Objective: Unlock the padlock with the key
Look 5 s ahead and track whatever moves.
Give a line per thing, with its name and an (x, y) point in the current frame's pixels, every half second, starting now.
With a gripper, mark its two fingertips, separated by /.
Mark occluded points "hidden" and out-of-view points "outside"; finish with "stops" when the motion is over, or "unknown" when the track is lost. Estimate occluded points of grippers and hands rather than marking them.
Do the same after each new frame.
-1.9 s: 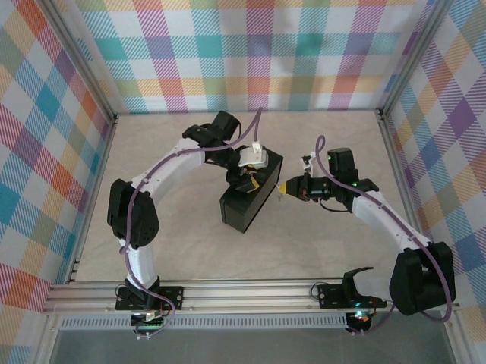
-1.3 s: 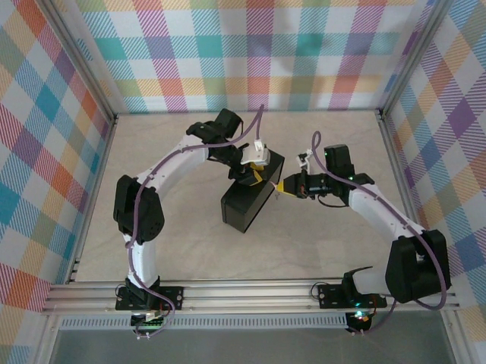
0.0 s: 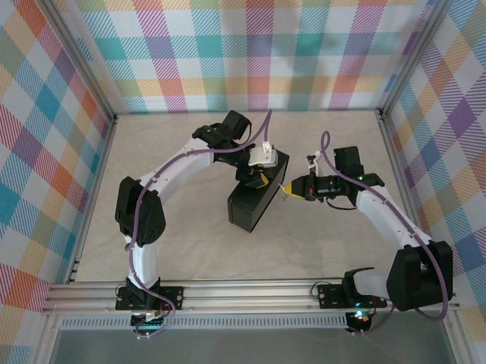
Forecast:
silver keys on ring: (283, 191) (285, 191) (282, 188) (279, 187) (275, 190) stops
robot's left gripper: (268, 168)/(267, 183) (269, 172)/(268, 179) (265, 177)/(264, 183) (263, 178)/(261, 183) stops
robot's right gripper: (286, 190)/(286, 190) (287, 189)/(287, 189) (286, 186)/(286, 186) (282, 186)/(282, 186) (278, 187)/(278, 187) stops

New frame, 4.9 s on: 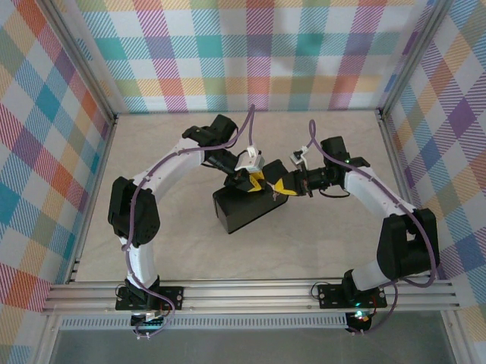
black tin box with painted lid: (252, 196) (251, 196) (250, 196) (247, 197) stops
silver keys on ring: (273, 191) (272, 192) (270, 193) (268, 195) (265, 196) (262, 195) (262, 193) (266, 190) stops
robot's left gripper: (262, 181)/(260, 187) (261, 181)/(260, 187) (261, 181)/(259, 187) (259, 184)/(256, 190) (255, 188)/(252, 194) (256, 186)/(253, 193) (255, 186)/(253, 191) stops
robot's right gripper: (276, 189)/(276, 189) (275, 190)/(275, 190) (272, 192)/(272, 192) (271, 191)/(271, 191) (266, 194)/(266, 194) (262, 191)/(262, 191) (262, 186)/(264, 190) (276, 184)/(281, 180) (271, 176)/(271, 175) (270, 190)/(270, 190) (271, 189)/(271, 189)

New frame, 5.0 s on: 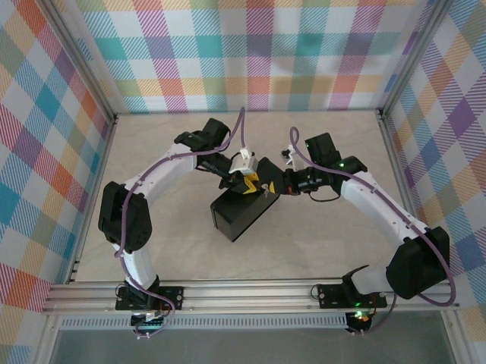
silver keys on ring: (266, 189) (263, 188) (263, 188) (265, 188) (265, 189) (265, 188) (265, 187) (264, 188) (262, 191) (259, 197) (256, 203)
robot's left gripper: (257, 183)/(255, 189) (256, 182)/(255, 188) (254, 181)/(253, 186) (257, 181)/(255, 187) (256, 182)/(255, 187) (256, 182)/(254, 187) (256, 181)/(254, 187) (256, 182)/(254, 187) (256, 182)/(254, 187) (253, 181)/(251, 187) (260, 168)/(257, 180)
robot's right gripper: (271, 189)/(271, 189) (267, 190)/(267, 190) (265, 187)/(265, 187) (275, 185)/(278, 176) (269, 183)/(270, 172) (268, 187)/(269, 178) (266, 189)/(266, 181) (264, 189)/(264, 185) (263, 187)/(263, 185) (260, 188)/(260, 187) (265, 193)/(269, 189)

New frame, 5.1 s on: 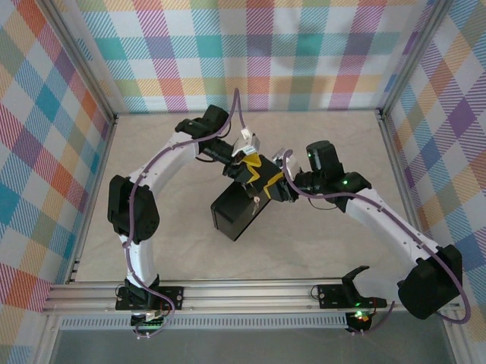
black tin box with painted lid: (245, 197) (243, 196) (242, 196) (242, 195) (241, 193) (242, 192) (251, 186) (254, 184) stops
small black padlock: (251, 193) (249, 191) (248, 190) (249, 188) (250, 187) (251, 184) (253, 175) (254, 167) (295, 160) (314, 205) (314, 206)
silver keys on ring: (256, 204) hidden hidden hidden hidden hidden (259, 182) (260, 179) hidden (312, 213) (314, 215)
robot's left gripper: (259, 165)/(258, 177) (231, 147)/(243, 152) (209, 166)/(223, 167) (210, 172)/(224, 173) (211, 177)/(223, 178) (215, 178)/(226, 180) (226, 183)/(235, 184) (229, 185)/(238, 186) (224, 178)/(238, 179) (217, 172)/(232, 172) (196, 166)/(212, 164)
robot's right gripper: (265, 189)/(269, 184) (250, 203)/(261, 189) (248, 196)/(260, 186) (247, 191)/(258, 182) (248, 188)/(255, 182) (252, 184)/(258, 181) (251, 175)/(256, 175) (248, 167)/(254, 168) (294, 149)/(301, 150) (309, 201)/(321, 205) (268, 178)/(291, 174)

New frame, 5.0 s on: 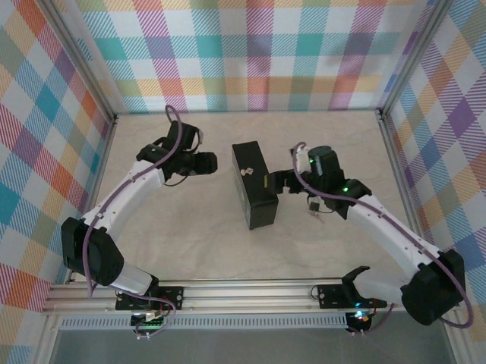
black tin box with painted lid: (254, 184) (254, 184) (254, 184) (253, 184) (256, 175) (258, 159) (256, 159) (259, 158) (261, 158) (258, 161) (257, 162)
robot's left gripper: (197, 166)/(213, 164) (194, 167)/(209, 165) (194, 168)/(210, 167) (195, 169)/(211, 168) (200, 169)/(213, 168) (227, 171)/(241, 171) (229, 159)/(242, 159) (235, 156)/(247, 155) (232, 157)/(244, 155) (215, 157)/(237, 155) (148, 182)/(174, 177)
robot's right gripper: (269, 178)/(292, 174) (242, 189)/(267, 179) (245, 184)/(271, 174) (244, 193)/(269, 183) (259, 177)/(280, 178) (257, 169)/(274, 175) (262, 169)/(277, 176) (275, 163)/(288, 174) (275, 168)/(290, 179) (277, 168)/(293, 176) (316, 171)/(341, 175)

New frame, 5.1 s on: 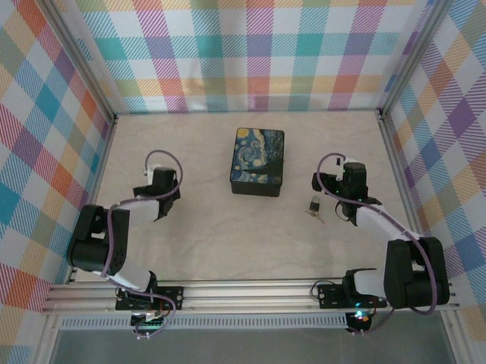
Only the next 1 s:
robot's left gripper: (142, 191)/(167, 185) (148, 185)/(174, 180) (149, 182)/(174, 177)

